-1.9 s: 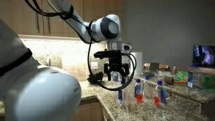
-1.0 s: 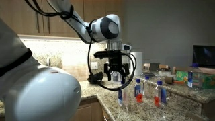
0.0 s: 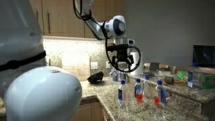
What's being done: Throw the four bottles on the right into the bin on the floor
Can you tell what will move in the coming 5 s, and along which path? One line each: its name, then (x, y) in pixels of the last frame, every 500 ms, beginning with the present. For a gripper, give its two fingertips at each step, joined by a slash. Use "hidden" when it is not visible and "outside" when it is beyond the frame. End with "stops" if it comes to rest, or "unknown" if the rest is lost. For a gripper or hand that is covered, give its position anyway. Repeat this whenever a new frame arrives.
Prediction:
clear water bottle with blue cap: (123, 94) (123, 94) (123, 94) (122, 94) (125, 93) (135, 94) (156, 97) (164, 97) (172, 96) (199, 113) hidden
gripper: (129, 71)/(118, 70) (129, 82)/(118, 80) (126, 83)/(117, 82) (125, 85)/(120, 84) (126, 85)/(121, 84) (136, 82)/(131, 81) (162, 84)/(155, 81) (166, 84)/(159, 81) (178, 82)/(172, 79) (210, 102)/(203, 97) outside

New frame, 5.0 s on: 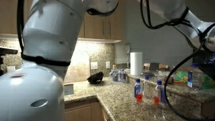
gripper: outside outside outside outside outside outside outside outside outside/(207, 112) (198, 88)/(181, 80) (179, 76)/(163, 73)

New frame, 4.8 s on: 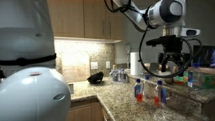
clear water bottle with blue cap: (160, 95) (160, 95) (160, 95) (160, 95) (160, 95) (160, 95) (160, 95) (160, 95) (162, 96) (168, 100) (181, 108)
gripper: (180, 77)/(165, 73) (179, 76)/(163, 73) (180, 72)/(164, 69) (173, 71)/(159, 69) (169, 76)/(156, 74) (169, 81)/(156, 80) (166, 84)/(154, 82) (166, 84)/(157, 82) (163, 85)/(159, 84) (172, 85)/(167, 84) (202, 95)/(195, 92)

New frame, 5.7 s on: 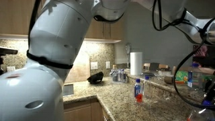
clear water bottle with blue cap: (200, 120) (208, 120) hidden hidden hidden hidden hidden hidden hidden hidden hidden
gripper: (211, 110)/(206, 105) outside/(213, 109) outside outside outside outside outside outside outside outside outside

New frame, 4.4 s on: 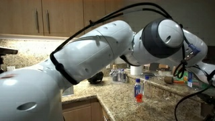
gripper: outside outside outside/(209, 101) (190, 94)/(176, 89) (169, 88)/(155, 85) (169, 85)/(155, 83) (154, 67)/(141, 67) (144, 75)/(132, 75) (144, 85)/(132, 84) (144, 79)/(133, 78) (144, 79)/(132, 78)

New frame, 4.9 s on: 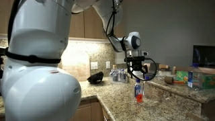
clear water bottle with blue cap: (138, 91) (138, 91) (138, 91) (138, 92) (137, 92) (137, 92) (136, 92) (135, 92) (135, 92) (138, 90) (153, 90)
gripper: (144, 79)/(132, 78) (142, 79)/(131, 79) (143, 80)/(132, 79) (141, 83)/(134, 82) (139, 83)/(137, 83) (141, 84)/(137, 83) (142, 85)/(133, 83) (140, 84)/(130, 83) (137, 84)/(132, 83) (137, 84)/(133, 83) (154, 79)/(149, 78)

